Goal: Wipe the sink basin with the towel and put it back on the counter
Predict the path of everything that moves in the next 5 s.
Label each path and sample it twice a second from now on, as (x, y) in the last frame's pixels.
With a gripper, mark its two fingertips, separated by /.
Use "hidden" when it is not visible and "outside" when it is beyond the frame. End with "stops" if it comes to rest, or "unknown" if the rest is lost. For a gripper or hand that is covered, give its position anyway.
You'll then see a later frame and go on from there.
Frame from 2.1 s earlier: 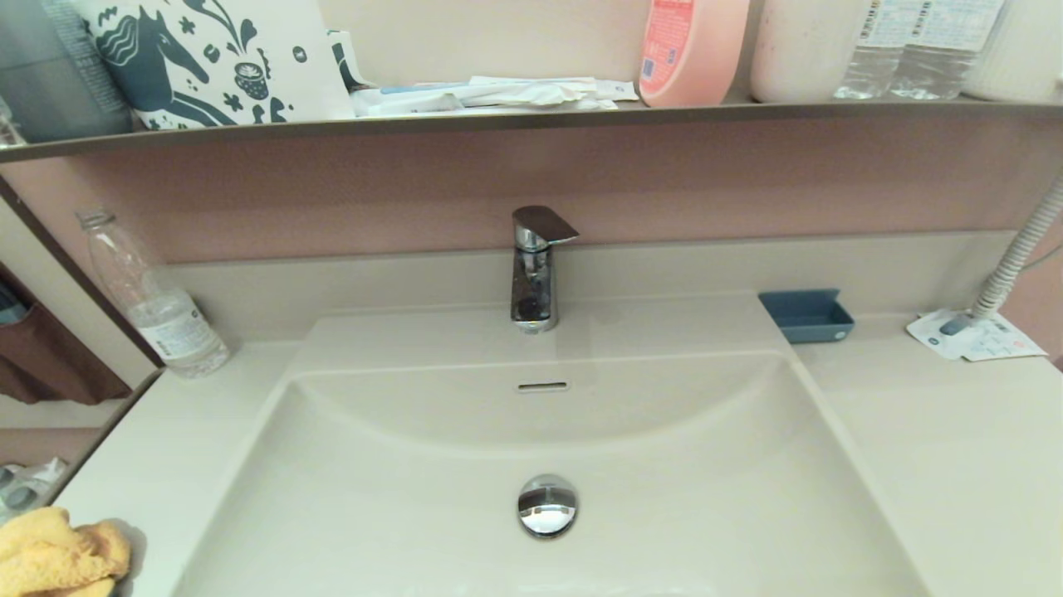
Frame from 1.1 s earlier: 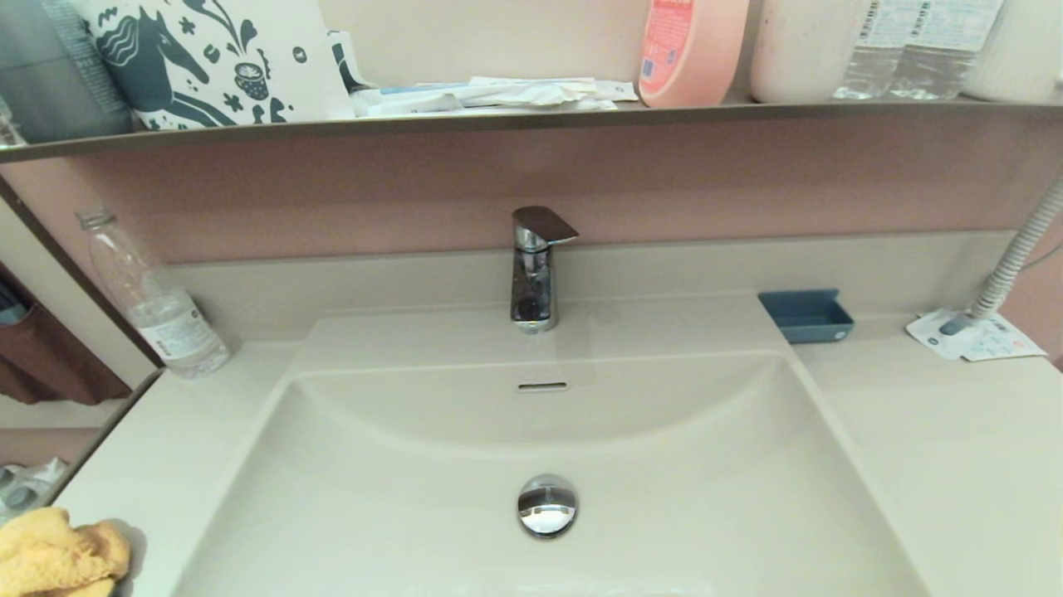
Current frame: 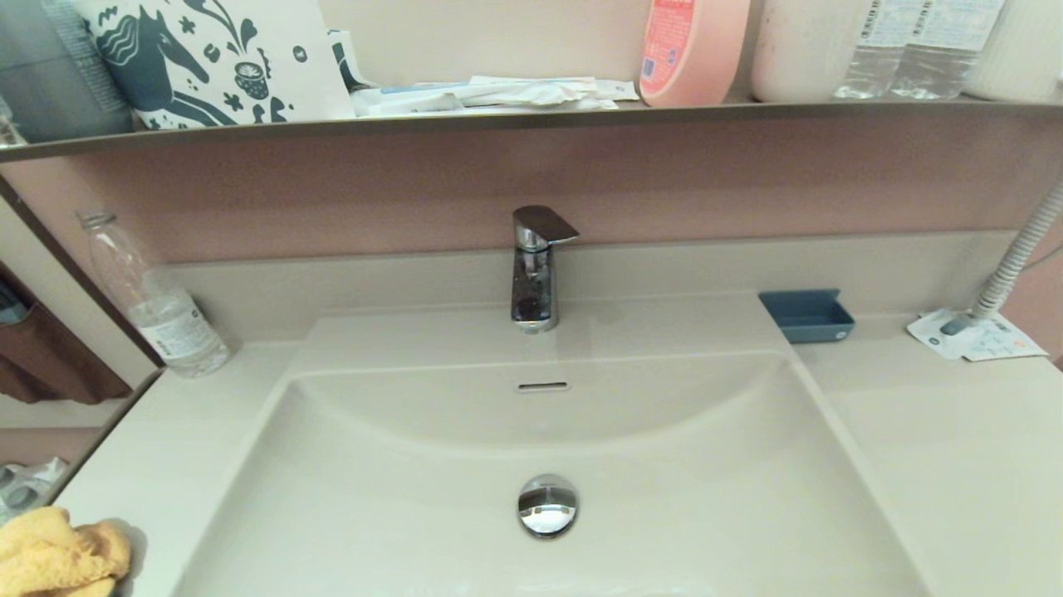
robot's right gripper: outside (807, 291)/(809, 291) (629, 266)/(630, 266) (581, 250)/(582, 250) (565, 207)/(567, 207) (565, 213)/(566, 212) (573, 208)/(575, 207) (542, 150)/(544, 149) (524, 163)/(526, 163) (542, 168)/(544, 167) (549, 203)/(551, 202)

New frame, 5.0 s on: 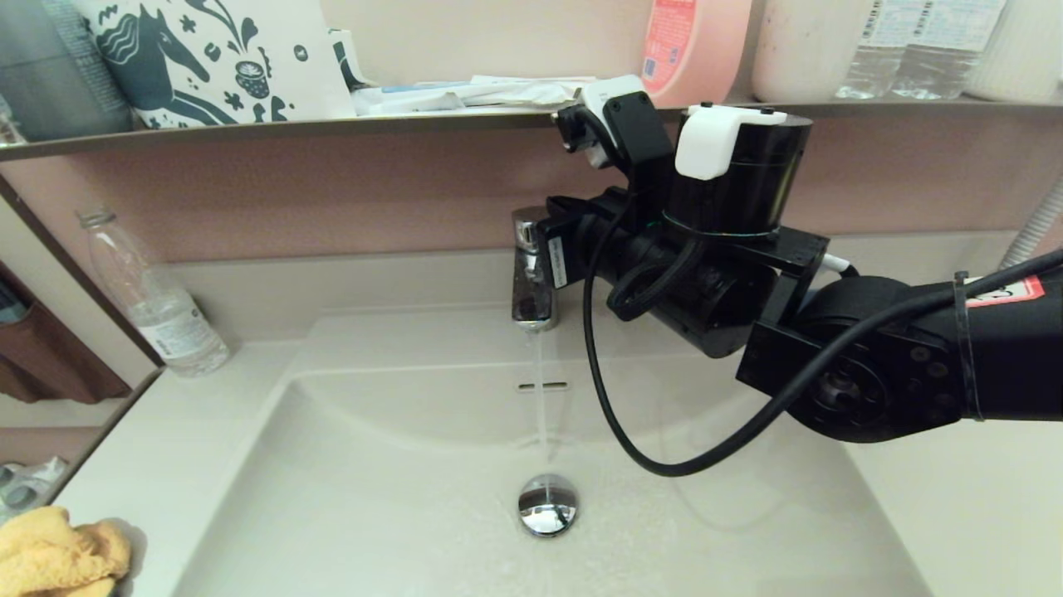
robot's right gripper: (549, 203)/(551, 202) (579, 183)/(580, 183) (699, 226)/(700, 225) (639, 183)/(641, 182) (542, 207)/(544, 206) (536, 229)/(538, 229) (634, 227)/(636, 226) (908, 220)/(910, 220) outside outside outside

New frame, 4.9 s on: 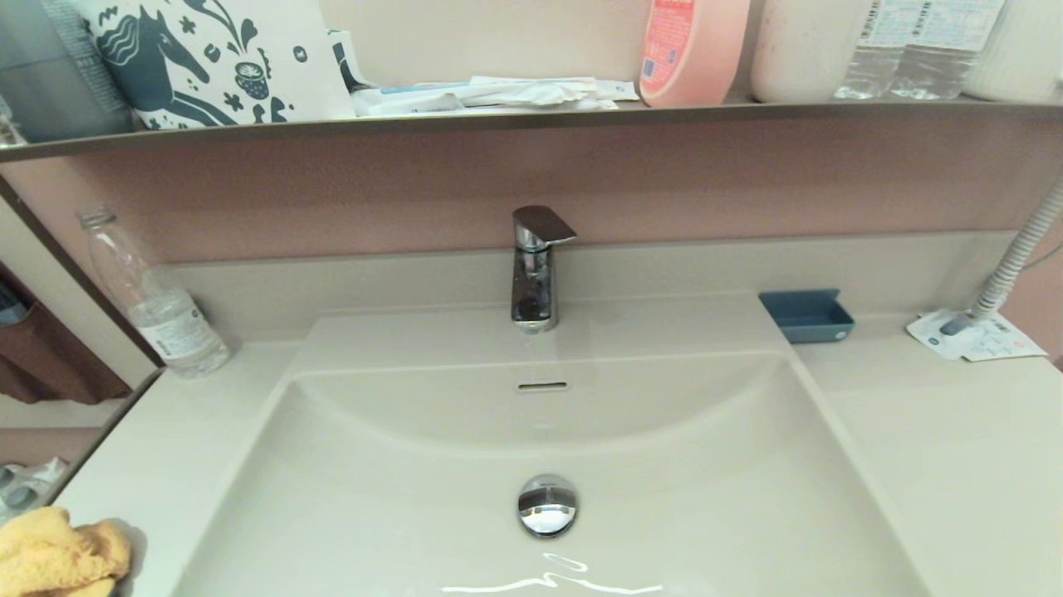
robot's left gripper: outside outside outside outside outside outside outside outside outside outside outside/(53, 575)

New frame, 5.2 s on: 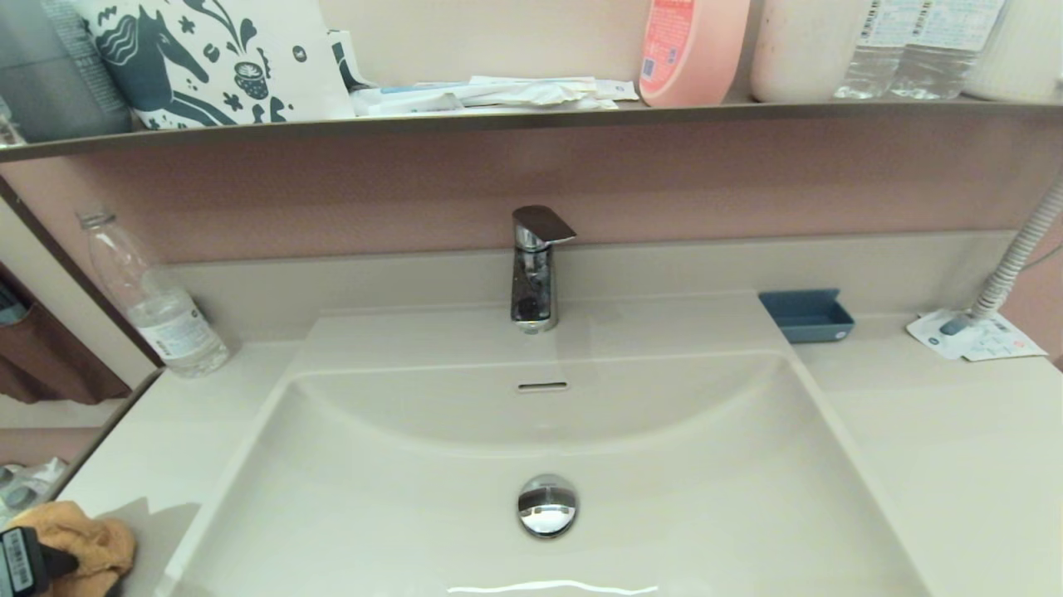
orange and dark gray towel: (60, 557) (59, 553) (85, 511) (212, 477) (335, 462) (414, 483) (442, 475) (492, 469) (547, 466) (606, 482) (611, 509)
robot's left gripper: outside/(69, 576) (40, 591)/(44, 590) (58, 503)/(62, 502) (170, 449)/(173, 447) (329, 460)/(332, 460) (398, 483)/(401, 483) (445, 478)/(447, 478) (499, 479)/(501, 479) (566, 471)/(568, 471) (643, 488)/(645, 488) (638, 559)/(641, 560)

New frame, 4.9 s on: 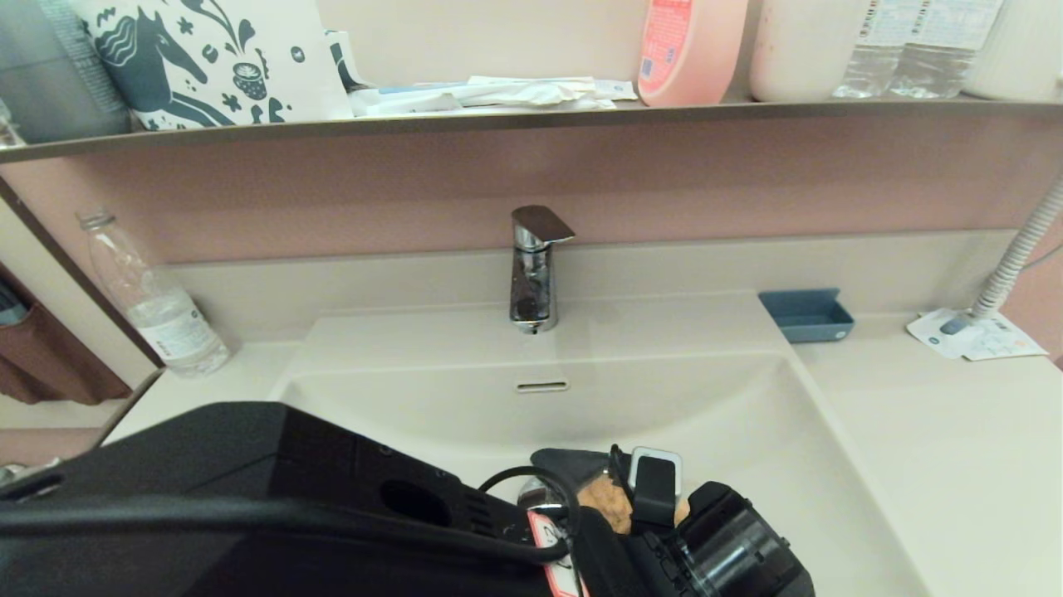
orange and dark gray towel: (618, 506) (569, 527) (497, 557) (476, 554) (510, 547) (567, 539) (628, 542) (645, 540) (612, 534) (554, 537) (509, 551)
robot's left gripper: (645, 553)/(648, 554) (553, 575)/(556, 576) (406, 577)/(409, 577) (370, 558)/(372, 559) (458, 592)/(460, 593) outside outside (695, 595)/(698, 595) outside (480, 565)/(482, 566) (418, 540)/(420, 541)

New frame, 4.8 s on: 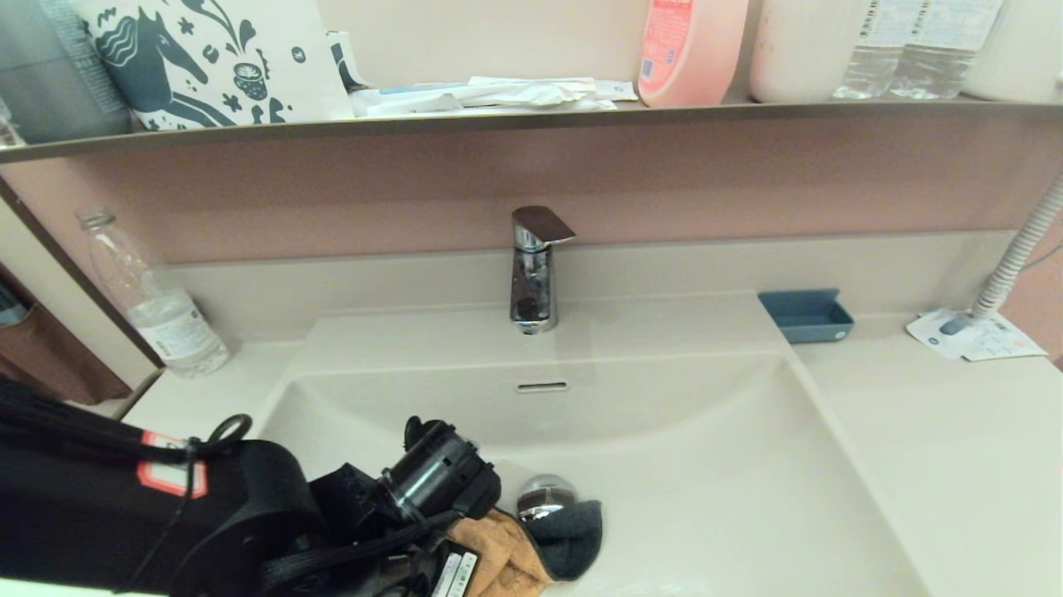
orange and dark gray towel: (513, 554) (502, 546) (547, 537) (590, 519) (621, 511) (571, 523) (510, 532) (507, 515) (432, 459) (353, 400) (337, 393)
robot's left gripper: (434, 551)/(437, 552) (430, 542)/(432, 543) (517, 567)/(519, 568) (578, 570)/(580, 571) (615, 551)/(617, 552) outside (433, 526)/(436, 527) (456, 480)/(458, 481) (407, 460)/(410, 460) (303, 378)/(307, 378) (289, 367)/(292, 367)

